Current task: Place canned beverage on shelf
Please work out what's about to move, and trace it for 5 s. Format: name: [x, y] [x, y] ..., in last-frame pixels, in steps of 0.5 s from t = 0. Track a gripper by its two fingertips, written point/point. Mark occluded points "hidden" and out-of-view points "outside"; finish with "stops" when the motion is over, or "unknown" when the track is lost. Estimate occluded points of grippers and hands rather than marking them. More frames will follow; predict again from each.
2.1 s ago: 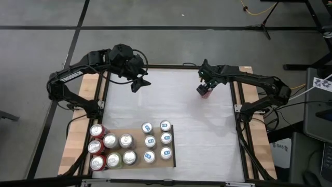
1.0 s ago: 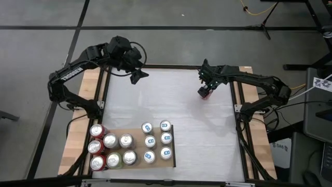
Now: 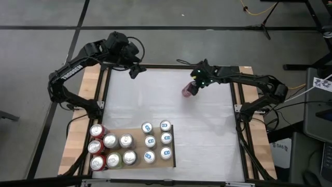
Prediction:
pink beverage can: [188, 90] [168, 89] [157, 96] [157, 100] stops
robot's left gripper: [142, 62]/[147, 70] [137, 62]/[142, 70] [131, 69]/[135, 77] [131, 69]/[135, 77] [131, 69]/[135, 77] [131, 69]/[135, 77] [131, 69]/[135, 77] [133, 67]/[137, 75] [139, 63]/[142, 72] [152, 76]/[151, 87] [159, 84]/[156, 93]
robot's right gripper: [188, 89]/[193, 84] [167, 90]/[170, 82] [156, 99]/[157, 90] [158, 101]/[158, 92] [158, 101]/[158, 92] [157, 101]/[157, 92] [157, 103]/[157, 91] [157, 100]/[157, 88] [165, 86]/[168, 73] [185, 89]/[186, 74] [192, 96]/[193, 84]

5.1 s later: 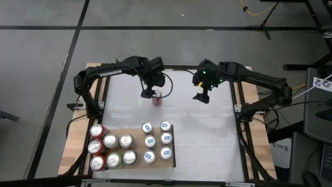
robot's left gripper: [159, 84]/[156, 94] [160, 89]/[156, 98] [158, 91]/[154, 100] [158, 91]/[154, 100] [158, 91]/[155, 101] [159, 90]/[154, 99] [157, 92]/[152, 100] [157, 92]/[151, 101] [157, 94]/[153, 102] [160, 97]/[155, 105] [160, 97]/[156, 105]

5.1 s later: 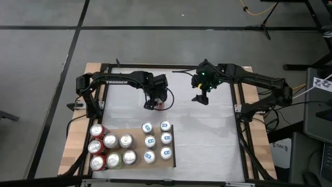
pink beverage can: [159, 103] [156, 102] [153, 100] [146, 100] [134, 108] [129, 119] [120, 124] [110, 130] stops
robot's left gripper: [159, 97]/[156, 105] [156, 96]/[155, 104] [154, 92]/[153, 101] [143, 87]/[144, 96] [133, 98]/[133, 107] [128, 97]/[129, 106] [125, 87]/[129, 94] [125, 89]/[130, 94] [121, 91]/[128, 99] [119, 99]/[125, 105] [117, 88]/[124, 95]
robot's right gripper: [192, 100]/[193, 88] [192, 100]/[193, 88] [192, 100]/[193, 88] [191, 100]/[192, 88] [187, 97]/[188, 85] [186, 97]/[187, 84] [186, 96]/[187, 83] [186, 96]/[187, 83] [187, 96]/[188, 84] [189, 100]/[189, 88] [189, 101]/[189, 90]

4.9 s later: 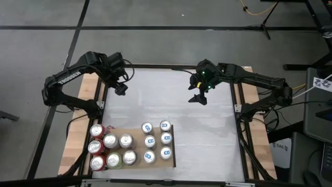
robot's left gripper: [117, 89]/[125, 95] [113, 98]/[119, 105] [104, 107]/[107, 116] [103, 108]/[108, 116] [103, 107]/[108, 115] [103, 106]/[109, 114] [103, 107]/[109, 115] [114, 98]/[119, 106] [113, 107]/[122, 110] [105, 119]/[117, 120] [106, 122]/[118, 122]
robot's right gripper: [189, 101]/[189, 90] [189, 101]/[189, 90] [188, 101]/[188, 90] [184, 112]/[183, 98] [182, 114]/[183, 99] [181, 117]/[182, 102] [181, 118]/[182, 103] [180, 114]/[182, 100] [179, 115]/[181, 101] [179, 121]/[180, 108] [179, 121]/[180, 108]

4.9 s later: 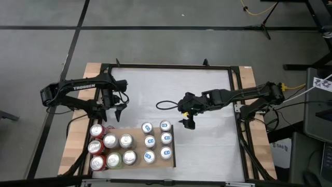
robot's left gripper: [106, 122]/[118, 122] [102, 126]/[113, 129] [101, 127]/[112, 131] [106, 124]/[115, 129] [107, 124]/[116, 128] [107, 122]/[116, 127] [103, 122]/[112, 129] [104, 126]/[112, 133] [103, 128]/[111, 136] [107, 130]/[113, 138] [102, 133]/[109, 140]

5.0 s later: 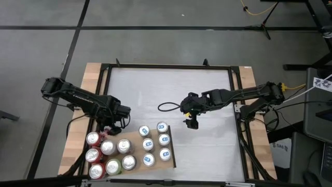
pink beverage can: [104, 133] [107, 132] [113, 132] [115, 132] [119, 130] [123, 128] [128, 130] [127, 130] [123, 130] [121, 130] [120, 131]
robot's left gripper: [102, 133]/[109, 140] [105, 132]/[113, 139] [114, 128]/[122, 133] [116, 128]/[124, 132] [112, 132]/[119, 138] [120, 127]/[127, 132] [116, 129]/[124, 133] [119, 130]/[128, 133] [118, 129]/[128, 133] [118, 128]/[128, 132] [119, 126]/[129, 130]

